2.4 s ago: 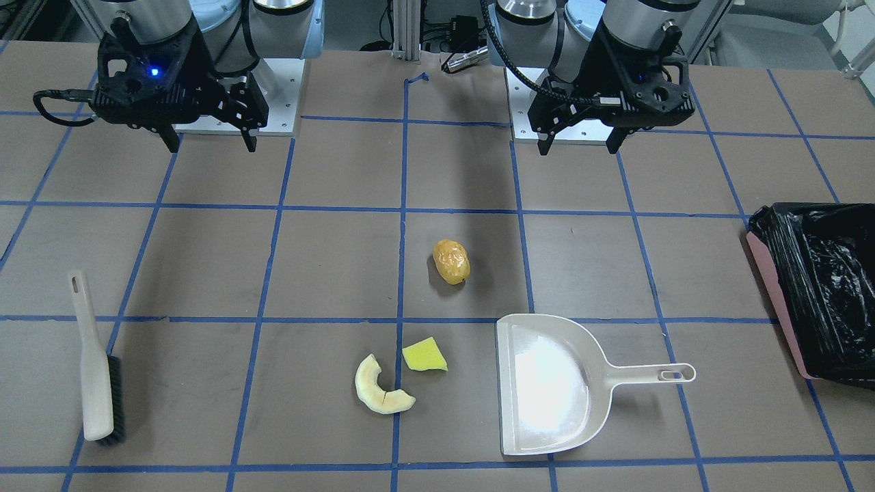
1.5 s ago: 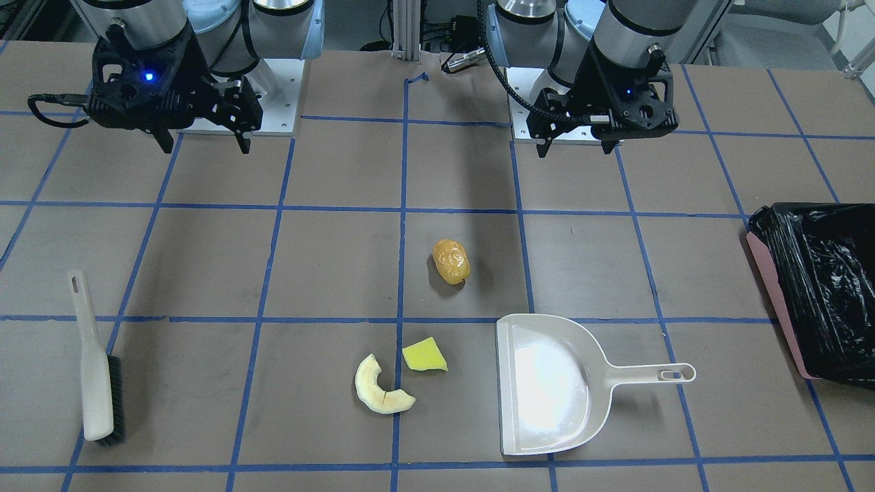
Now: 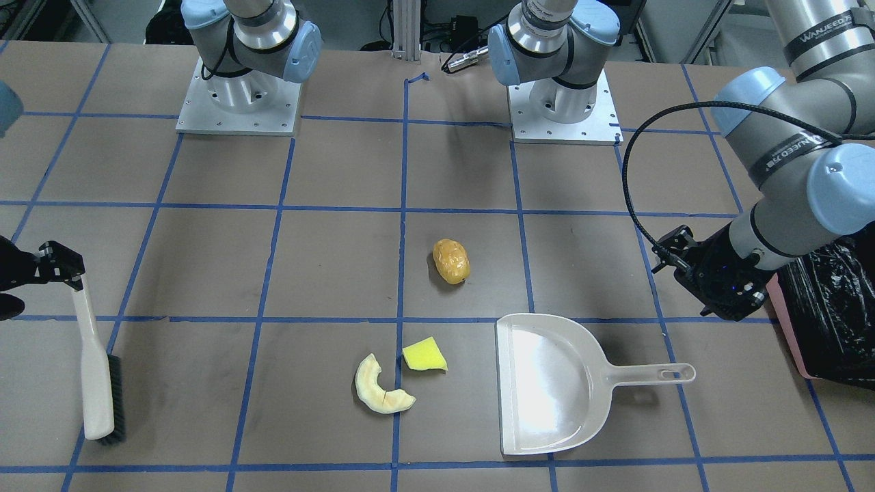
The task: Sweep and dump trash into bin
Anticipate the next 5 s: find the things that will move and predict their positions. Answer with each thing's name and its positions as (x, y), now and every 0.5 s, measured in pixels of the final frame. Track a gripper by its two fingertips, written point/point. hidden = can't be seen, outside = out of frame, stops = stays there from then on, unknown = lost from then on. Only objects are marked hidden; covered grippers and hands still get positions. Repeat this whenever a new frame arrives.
white hand brush: (96, 366) (96, 366) (96, 366) (99, 364) (102, 362) (115, 364) (136, 369) (170, 368) (234, 352) (298, 337) (330, 341)
robot's left gripper: (699, 310)/(654, 271) (693, 366)/(661, 316) (670, 392)/(654, 340) (674, 393)/(660, 343) (678, 393)/(663, 344) (667, 400)/(651, 354) (658, 400)/(643, 358) (651, 389)/(644, 370) (646, 385)/(640, 366) stops
robot's right gripper: (79, 285)/(11, 307) (100, 292)/(40, 313) (115, 290)/(63, 309) (110, 293)/(71, 307) (100, 297)/(83, 303) (90, 292)/(72, 297) (108, 294)/(91, 299) (184, 293)/(167, 296) (274, 269)/(259, 269) (327, 254)/(312, 253) (350, 259)/(335, 258)

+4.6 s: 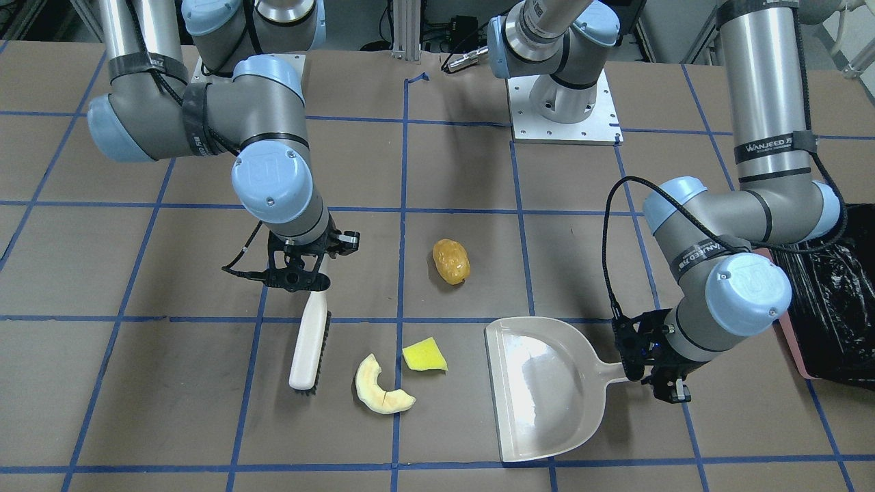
white hand brush: (310, 333) (335, 343) (361, 352) (409, 357) (451, 361) (492, 363) (513, 348) (482, 335) (443, 324) (414, 293) (395, 268)
white dustpan: (555, 385) (555, 385) (555, 385) (555, 385) (555, 385) (555, 385) (555, 385) (556, 369) (558, 350) (555, 314) (552, 285)
yellow sponge piece: (424, 355) (424, 355) (425, 355) (456, 354) (501, 357) (554, 361) (555, 361) (557, 346) (559, 329) (557, 296) (555, 268)
pale curved peel: (380, 388) (384, 390) (390, 392) (435, 405) (471, 419) (504, 432) (514, 431) (514, 413) (513, 392) (513, 355) (513, 324)
robot's left gripper: (643, 383)/(637, 364) (641, 383)/(636, 364) (642, 383)/(636, 364) (643, 382)/(637, 364) (642, 382)/(637, 364) (643, 382)/(637, 364) (642, 383)/(637, 364) (643, 382)/(638, 363) (643, 358)/(639, 340) (640, 312)/(637, 295) (629, 280)/(625, 264)
robot's right gripper: (332, 253)/(318, 251) (353, 263)/(339, 262) (382, 274)/(368, 272) (430, 282)/(416, 279) (486, 295)/(472, 291) (517, 298)/(504, 294) (540, 278)/(526, 275) (533, 249)/(519, 246) (481, 245)/(466, 241) (435, 206)/(420, 202) (418, 187)/(404, 183)

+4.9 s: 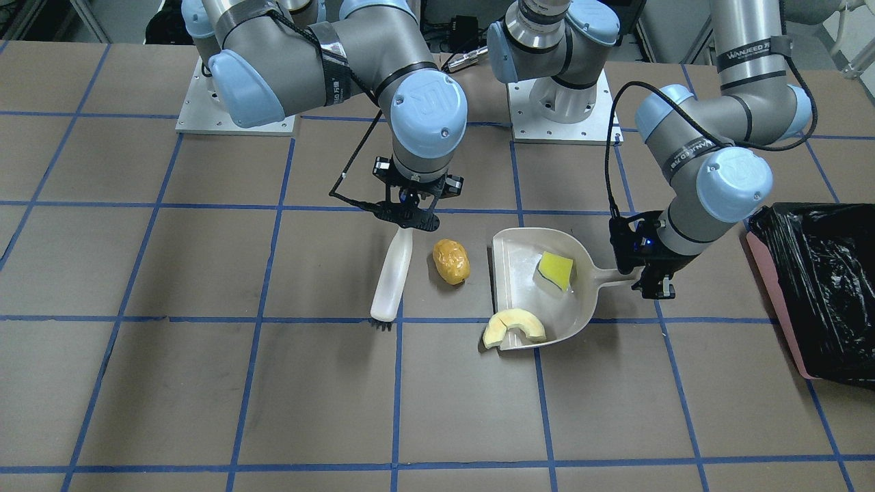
white hand brush: (392, 269) (403, 264) (413, 259) (423, 253) (447, 262) (479, 273) (487, 276) (464, 268) (408, 290) (342, 321) (247, 351)
white dustpan: (552, 286) (551, 282) (551, 278) (550, 275) (550, 275) (550, 275) (551, 275) (554, 276) (578, 276) (609, 275) (668, 260)
brown potato: (451, 261) (452, 261) (453, 262) (454, 262) (479, 269) (521, 281) (548, 288) (553, 291) (579, 292) (613, 293) (678, 279)
yellow sponge piece: (555, 269) (554, 266) (553, 262) (552, 259) (553, 259) (553, 262) (555, 265) (557, 268) (581, 268) (612, 267) (670, 253)
pale curved peel: (513, 325) (513, 322) (513, 318) (513, 315) (514, 315) (518, 315) (520, 316) (520, 316) (546, 317) (580, 318) (645, 304)
robot's left gripper: (631, 285)/(628, 269) (626, 275)/(622, 259) (630, 274)/(626, 258) (629, 274)/(626, 259) (629, 275)/(625, 259) (629, 275)/(626, 259) (631, 275)/(627, 259) (633, 276)/(630, 260) (650, 280)/(647, 264) (707, 279)/(701, 262) (784, 260)/(776, 243)
robot's right gripper: (421, 191)/(406, 187) (425, 185)/(412, 182) (443, 189)/(430, 185) (450, 193)/(438, 190) (483, 209)/(470, 205) (525, 223)/(513, 219) (525, 218)/(513, 213) (503, 204)/(490, 199) (448, 213)/(433, 209) (355, 247)/(339, 244) (234, 282)/(216, 280)

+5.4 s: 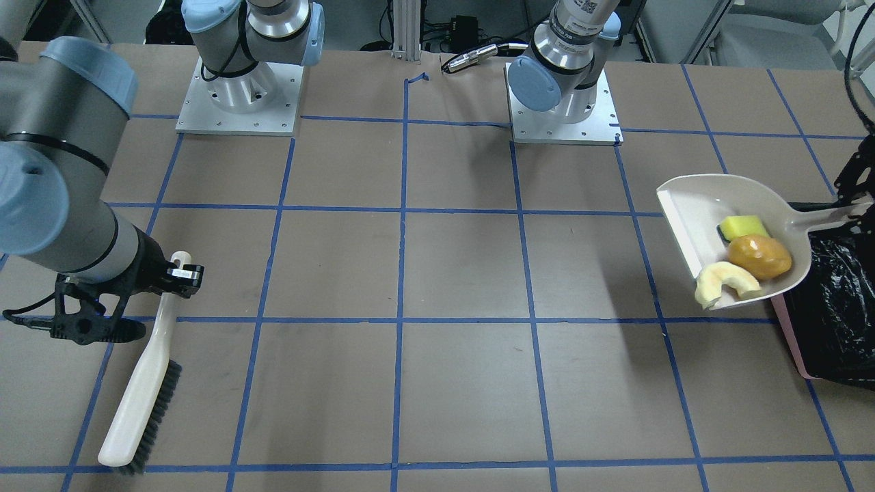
white hand brush: (144, 376) (122, 370) (101, 365) (96, 362) (98, 361) (103, 359) stops
white dustpan: (741, 235) (797, 230) (854, 224) (869, 213) (871, 202) hidden hidden hidden hidden hidden (818, 305)
brown potato: (759, 256) hidden hidden hidden (858, 238) hidden hidden hidden hidden hidden hidden
yellow sponge piece: (742, 230) hidden hidden hidden hidden hidden hidden hidden (868, 306) (868, 306) hidden
pale curved peel: (725, 282) hidden hidden hidden hidden hidden (838, 303) (838, 303) (838, 303) (838, 303) hidden
robot's left gripper: (865, 214)/(854, 198) outside outside outside outside outside outside outside outside outside outside
robot's right gripper: (173, 293)/(154, 292) (143, 293)/(125, 292) (131, 293)/(114, 292) (122, 290)/(106, 289) (125, 292)/(108, 291) (130, 293)/(114, 292) (142, 296)/(108, 294) (130, 291)/(76, 287) (104, 236)/(37, 226) (147, 190)/(76, 180) (191, 182)/(119, 173)

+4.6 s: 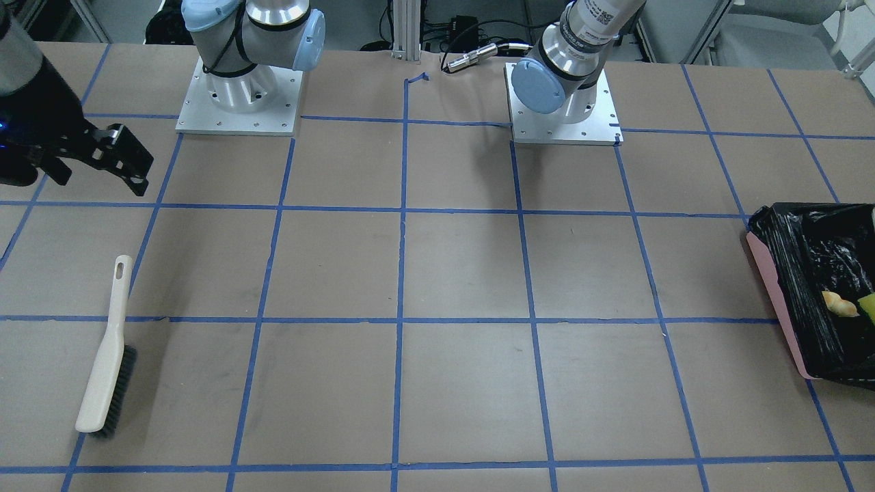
white dustpan: hidden (818, 305) (690, 340) (615, 357) (566, 367) stops
robot's left gripper: outside outside (798, 345)/(788, 325) (683, 369)/(676, 349) (653, 375)/(650, 356) (652, 385)/(649, 365) (654, 387)/(648, 353) (654, 354)/(635, 305) (629, 282)/(595, 240) (626, 225)/(578, 193) (615, 191)/(561, 170)
robot's right gripper: (161, 189)/(89, 179) (201, 179)/(129, 172) (220, 174)/(149, 170) stops

